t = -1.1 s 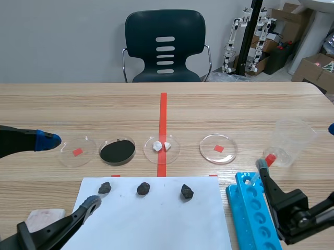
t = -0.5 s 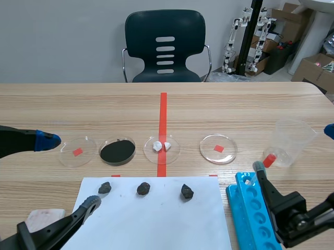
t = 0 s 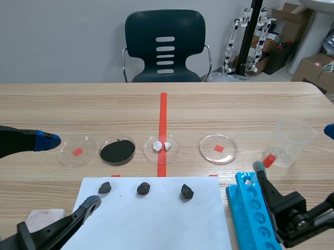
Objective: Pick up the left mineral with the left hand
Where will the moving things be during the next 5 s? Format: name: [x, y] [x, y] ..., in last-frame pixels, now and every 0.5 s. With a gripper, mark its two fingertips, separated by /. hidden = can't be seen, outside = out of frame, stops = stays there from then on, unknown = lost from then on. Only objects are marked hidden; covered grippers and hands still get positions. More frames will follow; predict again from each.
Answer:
robot's left gripper: [57, 150]/[91, 201] [56, 168]/[91, 209] [67, 175]/[111, 191] [82, 174]/[128, 177] [90, 173]/[134, 173] [80, 179]/[120, 180] [81, 183]/[111, 185] [92, 182]/[101, 183] [94, 178]/[100, 178] [89, 136]/[96, 136] [119, 135]/[126, 140]

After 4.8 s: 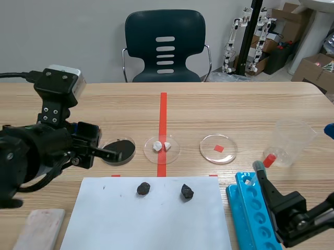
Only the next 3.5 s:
dark gray mineral: hidden [136, 158] [110, 164] stops
robot's left gripper: [89, 131]/[97, 133] [126, 158]/[133, 166] [101, 165]/[107, 173] stops

